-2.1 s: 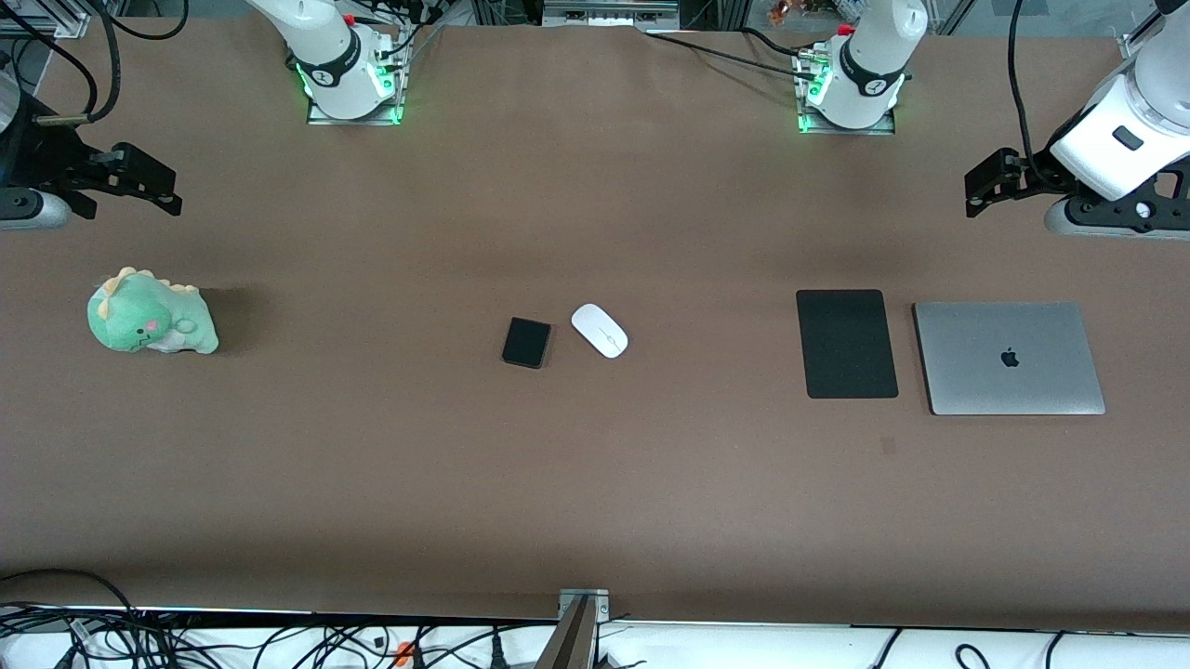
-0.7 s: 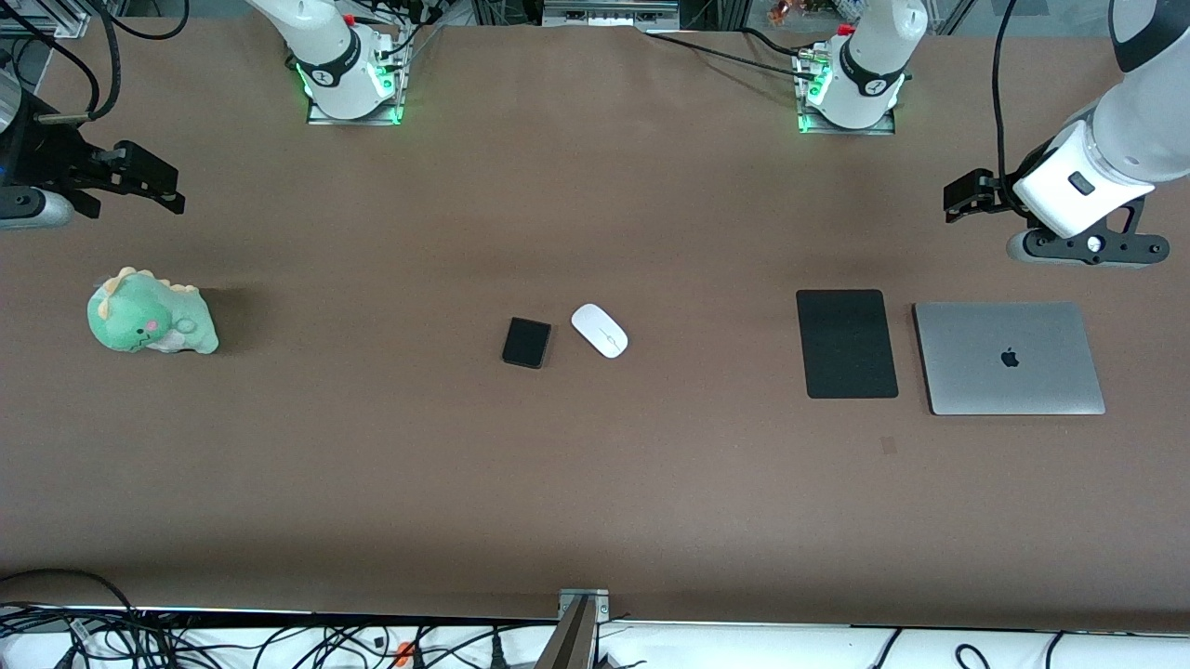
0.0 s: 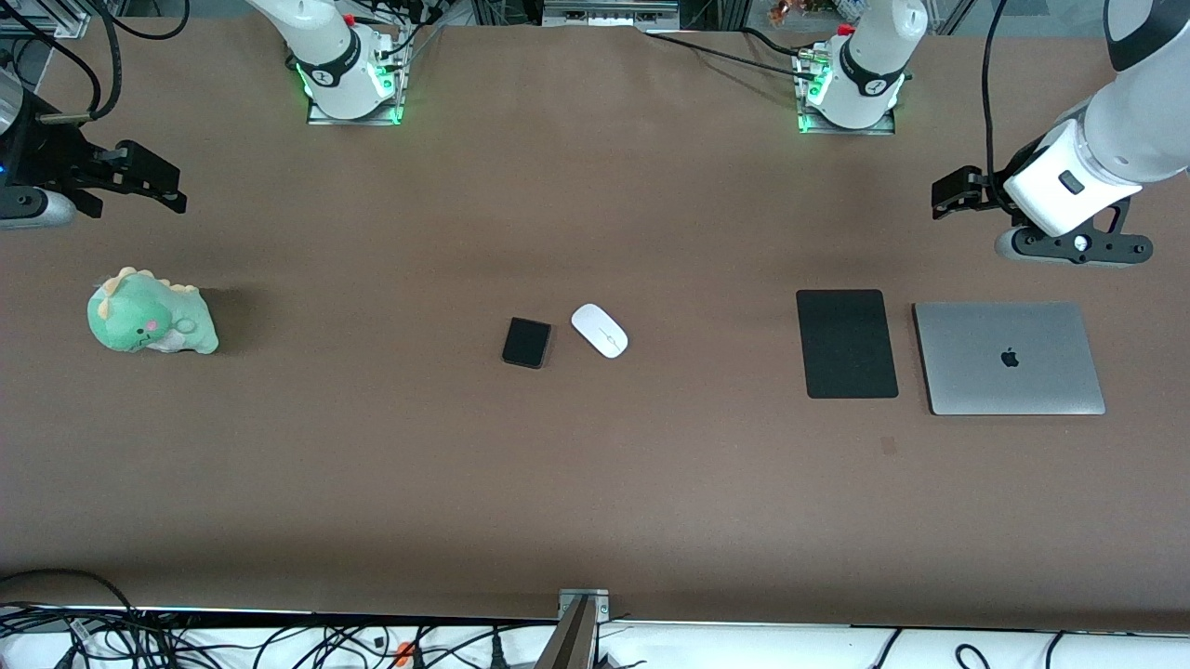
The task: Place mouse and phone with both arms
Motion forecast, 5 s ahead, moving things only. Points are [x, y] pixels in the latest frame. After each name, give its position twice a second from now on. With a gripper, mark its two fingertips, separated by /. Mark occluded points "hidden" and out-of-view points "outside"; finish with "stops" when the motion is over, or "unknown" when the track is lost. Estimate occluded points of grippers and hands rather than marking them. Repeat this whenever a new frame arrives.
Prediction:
white computer mouse: [599, 331] [599, 331] [599, 331] [599, 331] [599, 331] hidden [599, 331] hidden hidden hidden [852, 342]
robot's left gripper: [939, 211]/[1012, 217] [898, 223]/[967, 224] [803, 262]/[867, 254] [657, 301]/[709, 281] [604, 327]/[646, 302] [580, 340]/[615, 312] [586, 347]/[611, 327] [619, 346]/[646, 330] [744, 352]/[779, 345] [843, 363]/[877, 364] [842, 350]/[873, 353]
robot's right gripper: [103, 210]/[180, 206] [104, 210]/[180, 206] [104, 210]/[181, 206] [105, 210]/[182, 206] [110, 212]/[187, 207] [120, 216]/[196, 210] [131, 219]/[205, 212] [135, 220]/[209, 214] [173, 229]/[244, 226] [255, 258]/[323, 259] [354, 288]/[417, 293]

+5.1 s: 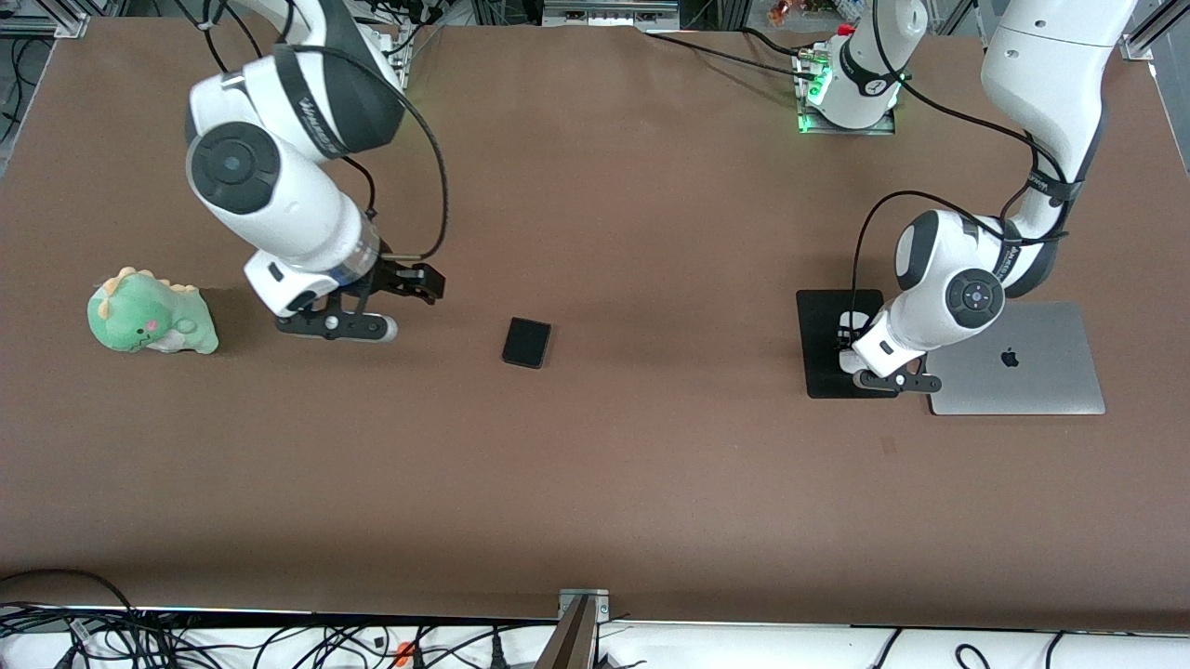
small black folded phone: [526, 342] [526, 342] [526, 342] [526, 342] [526, 342] [526, 342] [461, 350] [367, 360] [318, 355] [287, 354] [300, 363]
robot's left gripper: [838, 347]/[869, 349] [846, 344]/[896, 348] [928, 304]/[995, 307] [997, 225]/[1079, 226] [987, 224]/[1066, 225] [974, 216]/[1053, 219] [977, 211]/[1057, 213] stops
robot's right gripper: [368, 293]/[430, 298] [438, 313]/[494, 322] [465, 335]/[516, 343] [498, 342]/[545, 350] [499, 339]/[545, 348] [504, 341]/[542, 347] [461, 348]/[502, 350] [339, 362]/[383, 357] [257, 350]/[300, 344] [271, 356]/[310, 352] [278, 363]/[317, 359]

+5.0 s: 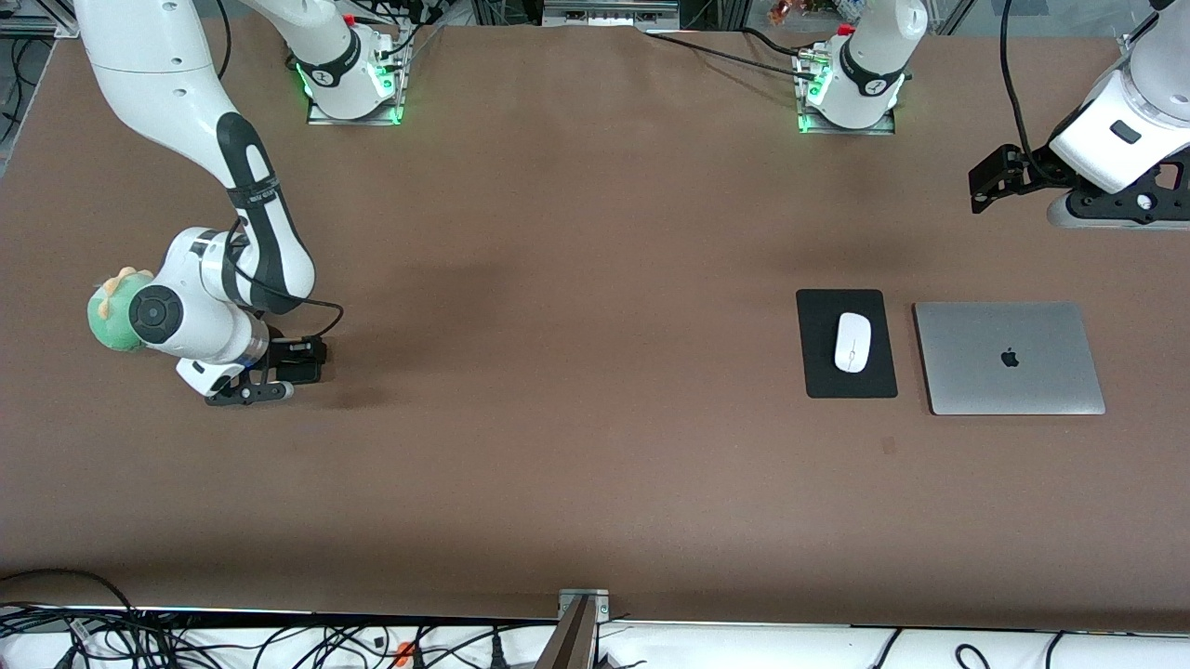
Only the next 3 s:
robot's right gripper: [278, 362]/[317, 358] [260, 368]/[309, 364] [247, 365]/[300, 363] [184, 314]/[244, 310] [161, 245]/[228, 243] [142, 234]/[213, 232] [135, 235]/[208, 232]

